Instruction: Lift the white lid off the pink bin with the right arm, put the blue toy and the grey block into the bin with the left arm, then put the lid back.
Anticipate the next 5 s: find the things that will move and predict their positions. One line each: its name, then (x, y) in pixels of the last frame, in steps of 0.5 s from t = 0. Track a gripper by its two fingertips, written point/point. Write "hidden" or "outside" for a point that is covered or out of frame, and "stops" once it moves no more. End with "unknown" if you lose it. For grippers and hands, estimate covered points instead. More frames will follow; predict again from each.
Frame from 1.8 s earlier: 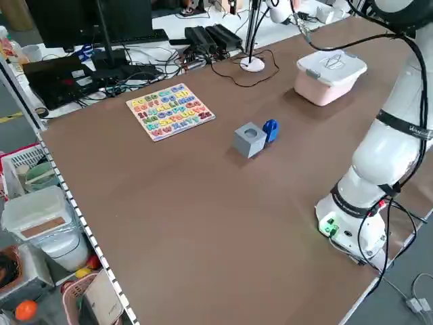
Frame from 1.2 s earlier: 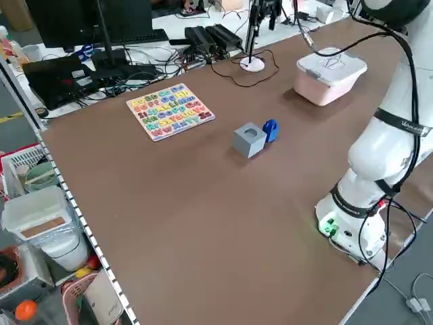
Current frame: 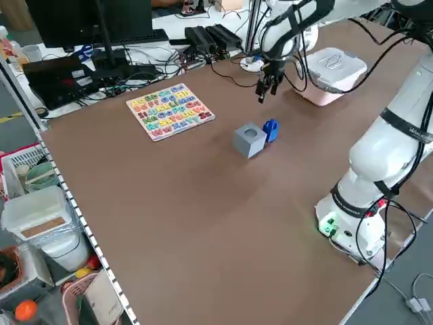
white lid: (332, 65) (332, 65) (332, 65) (332, 65) (332, 65) (335, 61) (339, 55) (343, 48) (357, 28) hidden hidden
blue toy: (270, 131) (270, 131) (270, 131) (270, 128) (263, 113) (263, 93) (268, 70) (273, 47) (302, 44) (318, 50) (323, 59)
left gripper: (261, 103)/(273, 95) (263, 115)/(275, 108) (266, 126)/(276, 120) (267, 127)/(275, 122) (260, 112)/(267, 107) (260, 92)/(267, 87) (265, 68)/(272, 64) (270, 45)/(276, 41) (302, 42)/(306, 39) (318, 48)/(323, 46) (318, 57)/(323, 55)
right gripper: outside outside (329, 45)/(347, 51) (330, 54)/(345, 59) (334, 57)/(340, 60) (338, 55)/(340, 56) (341, 47)/(344, 49) (345, 40)/(348, 41) outside outside outside

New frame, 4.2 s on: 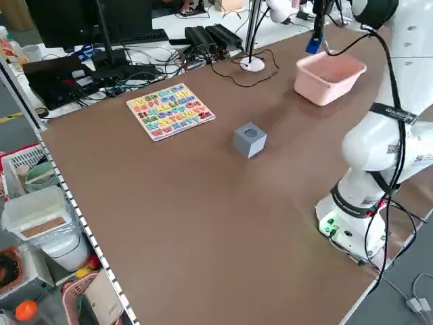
blue toy: (314, 43) (320, 54) hidden hidden hidden hidden hidden hidden hidden hidden hidden
grey block: (250, 140) (250, 140) (250, 140) (250, 140) (250, 140) (250, 140) (250, 140) (249, 141) (247, 140) (249, 121) (262, 76)
left gripper: (315, 41)/(319, 39) (320, 52)/(325, 51) (308, 58)/(314, 55) (283, 60)/(290, 55) (265, 73)/(273, 66) (257, 102)/(267, 94) (250, 126)/(261, 118) (249, 130)/(258, 124) (248, 133)/(255, 127) (252, 113)/(258, 108) (264, 67)/(270, 62)

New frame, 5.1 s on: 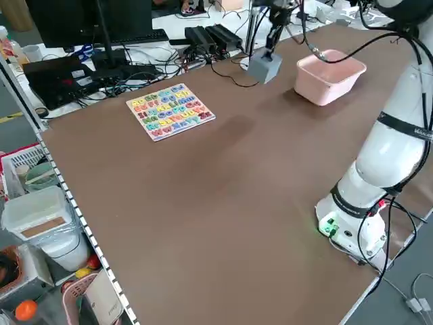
white lid: (364, 18) hidden hidden hidden hidden hidden (336, 36) (333, 49) (332, 55) (332, 61) (332, 62)
grey block: (265, 66) (288, 65) (312, 64) (331, 65) (331, 77) (332, 79) (332, 79) (332, 79) (332, 79) (332, 79) hidden
left gripper: (267, 58)/(272, 53) (290, 56)/(295, 53) (314, 55)/(319, 52) (329, 51)/(335, 49) (311, 37)/(321, 32) (280, 32)/(291, 24) (250, 27)/(261, 17) (239, 18)/(250, 9) outside outside outside
right gripper: outside outside outside outside outside outside (338, 28)/(341, 29) (335, 42)/(338, 43) (335, 48)/(338, 49) (334, 53)/(337, 55) (334, 55)/(337, 56)

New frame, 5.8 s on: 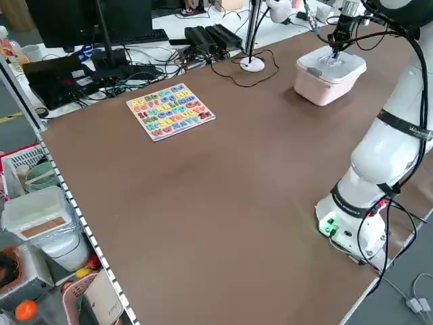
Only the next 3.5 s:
right gripper: (334, 57)/(336, 58) (331, 60)/(337, 63) (328, 60)/(340, 64) (326, 55)/(344, 61) (329, 44)/(346, 50) outside outside outside

